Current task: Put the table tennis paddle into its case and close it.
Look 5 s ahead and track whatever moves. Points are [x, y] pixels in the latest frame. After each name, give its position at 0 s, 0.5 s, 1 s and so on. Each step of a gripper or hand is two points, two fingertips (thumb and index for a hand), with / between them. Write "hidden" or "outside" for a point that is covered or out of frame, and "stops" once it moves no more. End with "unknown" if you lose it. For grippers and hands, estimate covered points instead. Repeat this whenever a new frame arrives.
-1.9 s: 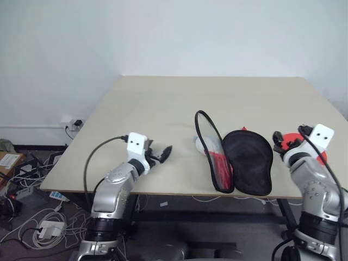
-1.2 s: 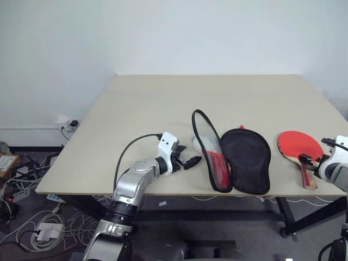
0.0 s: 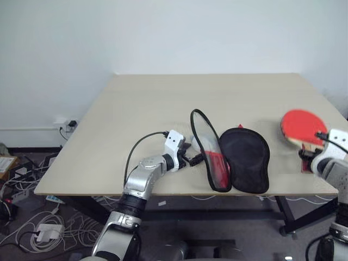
red table tennis paddle: [305, 134] [265, 137] [253, 148] [241, 144] [243, 148] [244, 150] stops
red and black paddle case: [232, 157] [233, 156] [235, 155] [233, 155] [232, 155] [232, 155] [235, 155] [241, 156] [245, 157] stops
blue and white plush zipper charm: [201, 143] [203, 143] [205, 142] [203, 141] [202, 141] [203, 141] [205, 143] [223, 145] [218, 148] [211, 149] [211, 149]
left gripper: [207, 155]/[192, 144] [209, 155]/[195, 143] [212, 154]/[197, 143] [211, 153]/[196, 143] [210, 153]/[195, 143] [210, 153]/[195, 142] [213, 155]/[199, 142] [238, 158]/[223, 144] [239, 150]/[224, 138] [234, 160]/[227, 156] [244, 172]/[237, 168]
right gripper: [301, 152]/[310, 148] [263, 155]/[271, 152] [251, 165]/[260, 162] [240, 162]/[249, 159] [242, 166]/[251, 164] [242, 167]/[252, 164] [270, 120]/[303, 117] [282, 110]/[318, 106] [279, 117]/[310, 113] [270, 120]/[300, 115] [263, 144]/[283, 141]

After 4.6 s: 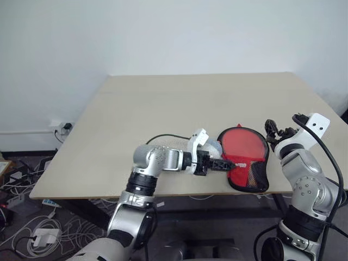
red table tennis paddle: [245, 152] [245, 152] [245, 152] [247, 153] [250, 155] [252, 167] [254, 170] [252, 168] [247, 168] stops
red and black paddle case: [245, 157] [245, 157] [245, 158] [247, 159] [250, 161] [253, 173] [256, 177] [254, 175] [249, 175] stops
blue and white plush zipper charm: [212, 149] [211, 149] [210, 150] [211, 150] [213, 151] [216, 155] [219, 156] [219, 151] [209, 163] [205, 153] [200, 151]
left gripper: [236, 166]/[231, 163] [246, 173]/[238, 169] [240, 170]/[232, 172] [236, 173]/[233, 172] [236, 176]/[234, 174] [238, 194]/[236, 191] [244, 198]/[241, 195] [253, 191]/[250, 188] [231, 165]/[227, 163] [221, 152]/[219, 150] [206, 152]/[199, 143]
right gripper: [269, 120]/[297, 115] [261, 150]/[279, 147] [262, 167]/[279, 164] [267, 169]/[285, 167] [271, 171]/[289, 170] [290, 152]/[309, 156] [287, 156]/[306, 160] [273, 150]/[293, 152] [237, 152]/[256, 147] [232, 151]/[250, 145] [232, 151]/[250, 145]

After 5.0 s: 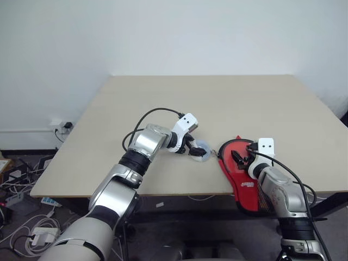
blue and white plush zipper charm: [200, 151] [201, 152] [199, 147] [201, 141] [203, 137] [213, 134] [214, 131] [213, 136] [209, 143] [204, 147] [204, 148]
left gripper: [206, 152]/[199, 143] [208, 157]/[200, 146] [204, 150]/[200, 143] [205, 144]/[203, 138] [207, 140]/[205, 135] [216, 137]/[214, 132] [219, 135]/[216, 130] [220, 141]/[215, 133] [220, 146]/[212, 134] [221, 142]/[210, 129] [211, 158]/[208, 141]
right gripper: [232, 151]/[250, 145] [231, 151]/[248, 145] [229, 151]/[245, 144] [230, 152]/[245, 145] [230, 153]/[244, 146] [230, 155]/[244, 148] [230, 157]/[242, 150] [228, 156]/[241, 149] [227, 154]/[239, 148] [224, 152]/[237, 145] [244, 130]/[265, 125]
human hand on the right: outside outside outside outside outside [0, 88]/[8, 76] [21, 94]/[31, 82] [15, 97]/[26, 84] outside outside outside

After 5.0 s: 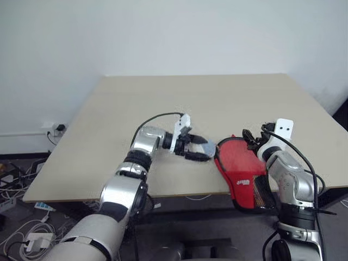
blue and white plush zipper charm: [204, 148] [204, 147] [204, 147] [205, 148] [205, 148] [206, 142] [208, 125] [214, 129] [210, 123] [221, 123] [233, 123]
left gripper: [211, 158]/[208, 141] [234, 184]/[231, 161] [254, 189]/[245, 169] [257, 188]/[247, 169] [257, 187]/[247, 169] [257, 186]/[247, 168] [256, 184]/[247, 166] [253, 178]/[246, 162] [246, 173]/[239, 157] [247, 175]/[240, 158] [248, 176]/[240, 159]
right gripper: [244, 130]/[265, 125] [232, 128]/[250, 127] [221, 129]/[235, 129] [207, 125]/[213, 124] [201, 139]/[207, 136] [202, 141]/[206, 136] [209, 123]/[212, 119] [214, 127]/[216, 121] [212, 121]/[215, 114] [222, 121]/[226, 113] [235, 121]/[238, 112]

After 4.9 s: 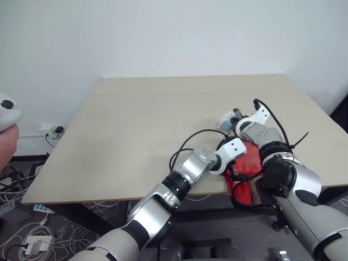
red table tennis paddle: [245, 164] [247, 166] [249, 168] [250, 169] [250, 169] [250, 169] [250, 170] [250, 170] [250, 170] stops
red and black paddle case: [246, 171] [248, 172] [250, 173] [251, 174] [250, 174] [250, 175] [250, 175] [250, 175] [250, 176] [251, 176] [253, 178]
blue and white plush zipper charm: [229, 122] [246, 125] [263, 129] [276, 138] [282, 143] [286, 147] [285, 148] [286, 151] [291, 154] [296, 158] [298, 180]
right gripper: [231, 120]/[235, 111] [248, 124]/[252, 115] [265, 127]/[269, 118] [281, 137]/[285, 129] [293, 143]/[297, 136] [298, 142]/[304, 136] [282, 126]/[287, 122] [283, 142]/[287, 137] [294, 147]/[295, 139] [304, 152]/[303, 141] [303, 175]/[303, 170]
human hand on the right: [0, 110]/[16, 125] [0, 133]/[16, 149] [0, 155]/[15, 173] [0, 182]/[14, 204] outside outside outside [0, 158]/[22, 178] outside outside outside

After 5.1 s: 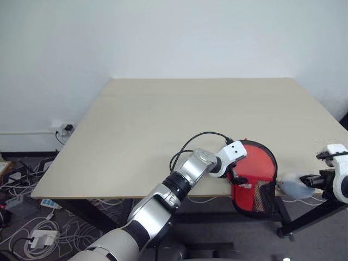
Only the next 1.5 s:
blue and white plush zipper charm: [297, 186] [298, 216] [296, 217] [263, 220]
right gripper: [301, 180]/[301, 177] [300, 211]/[304, 206] [294, 212]/[300, 204] [284, 176]/[298, 167]

